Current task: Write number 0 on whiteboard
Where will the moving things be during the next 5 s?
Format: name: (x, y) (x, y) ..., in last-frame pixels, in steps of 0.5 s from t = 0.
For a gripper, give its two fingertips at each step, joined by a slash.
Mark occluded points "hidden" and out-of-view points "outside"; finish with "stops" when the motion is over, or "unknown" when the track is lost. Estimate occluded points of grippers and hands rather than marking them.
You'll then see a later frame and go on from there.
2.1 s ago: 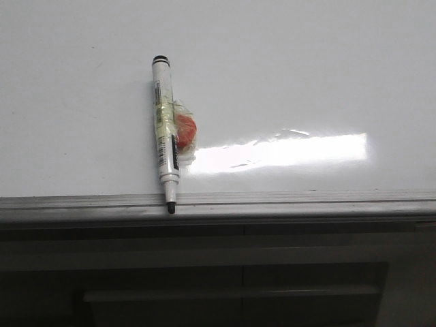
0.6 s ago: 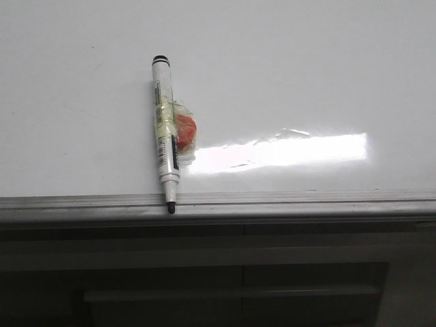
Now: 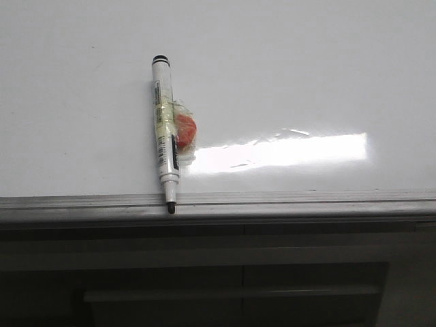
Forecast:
white marker with taped red magnet: (168, 129) (168, 129) (168, 129) (168, 129) (168, 129) (168, 129) (168, 129) (168, 129) (168, 129) (174, 119) (171, 103)
left gripper: outside outside outside outside outside outside outside (136, 99)/(91, 118) (188, 153)/(145, 169) (186, 177)/(154, 184) (152, 176)/(134, 166)

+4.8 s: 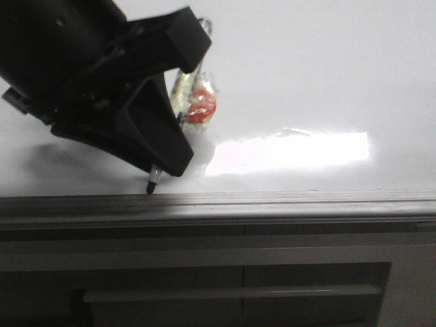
white marker with taped red magnet: (183, 102) (154, 103) (144, 56) (148, 21) (143, 16) (230, 7) (360, 1) (316, 6) (290, 19) (270, 62) (318, 65)
left gripper: (184, 166)/(155, 168) (105, 192)/(102, 163) (83, 164)/(96, 124) (92, 136)/(109, 95) (97, 129)/(110, 85) (99, 124)/(107, 74) outside outside outside outside outside
right gripper: outside outside outside outside (109, 59)/(92, 27) (216, 27)/(201, 6) (385, 8)/(371, 0) outside outside (247, 78)/(245, 61) (296, 82)/(294, 66)

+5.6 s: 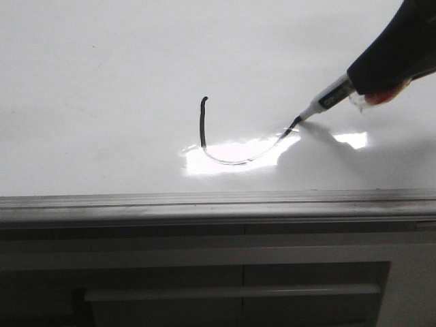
white marker with taped red magnet: (376, 69) (322, 55) (268, 41) hidden hidden hidden hidden hidden hidden hidden hidden
right gripper: (356, 87)/(352, 71) (303, 72)/(300, 56) (251, 56)/(248, 40) outside outside outside outside outside outside outside outside

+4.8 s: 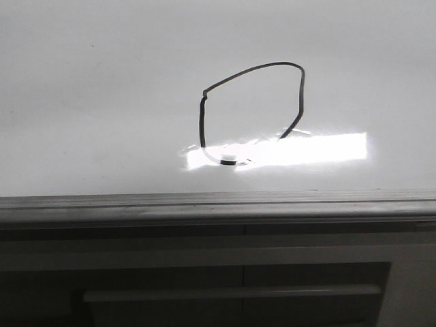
white marker with taped red magnet: hidden hidden hidden (91, 59) (108, 97) (110, 109) stops
left gripper: outside outside outside (107, 99)/(82, 112) (128, 130)/(93, 142) (159, 113)/(76, 132) outside outside outside outside outside

